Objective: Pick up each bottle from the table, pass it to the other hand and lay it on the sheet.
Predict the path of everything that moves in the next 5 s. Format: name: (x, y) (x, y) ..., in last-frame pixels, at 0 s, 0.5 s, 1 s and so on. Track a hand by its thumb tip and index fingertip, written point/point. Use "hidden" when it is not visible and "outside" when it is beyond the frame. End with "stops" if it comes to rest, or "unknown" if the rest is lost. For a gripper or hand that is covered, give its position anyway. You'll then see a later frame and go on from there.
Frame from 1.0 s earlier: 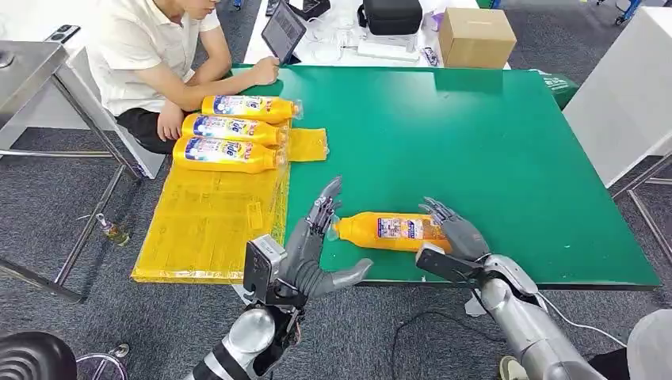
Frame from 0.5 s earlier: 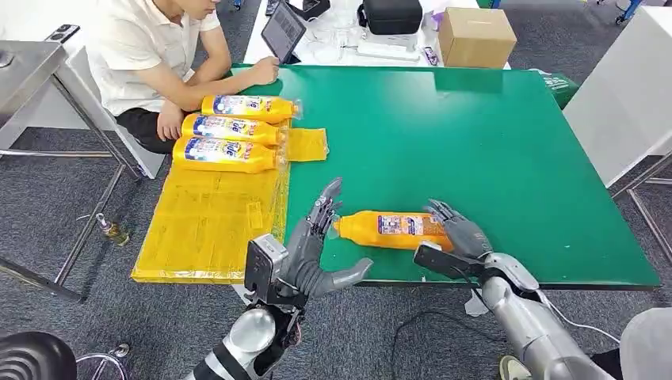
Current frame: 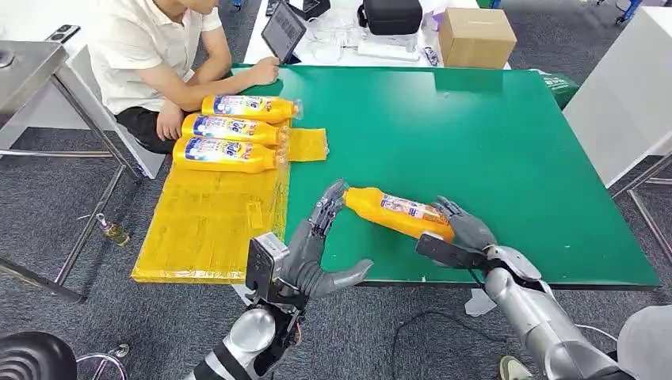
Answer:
orange detergent bottle: (398, 214) (399, 215) (388, 213) (376, 200) (377, 196) (337, 213) (303, 228) (293, 231) (282, 234) (272, 227) (261, 220)
left robot hand: (373, 262)/(342, 180) (371, 262)/(343, 182) (366, 262)/(334, 183) (345, 264)/(310, 198) (330, 280)/(295, 226) (320, 266)/(289, 219) (312, 255)/(284, 212) (306, 252)/(286, 207) (300, 249)/(288, 203) (285, 241)/(280, 199) (270, 234)/(272, 196)
right robot hand: (422, 237)/(433, 204) (425, 238)/(430, 207) (414, 242)/(417, 206) (403, 244)/(410, 198) (398, 244)/(414, 197) (366, 264)/(378, 211) (340, 281)/(347, 221) (332, 289)/(339, 221) (323, 297)/(331, 220) (352, 273)/(383, 206) (381, 249)/(436, 192)

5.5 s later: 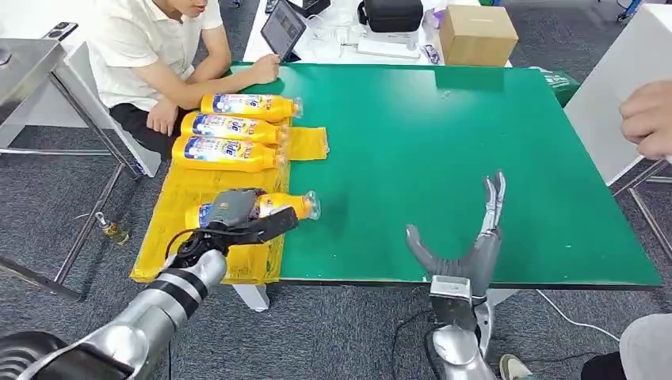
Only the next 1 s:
left robot hand: (255, 227)/(264, 192) (258, 231)/(258, 185) (283, 230)/(291, 176)
right robot hand: (410, 226)/(488, 177) (391, 233)/(454, 181) (391, 241)/(449, 189)

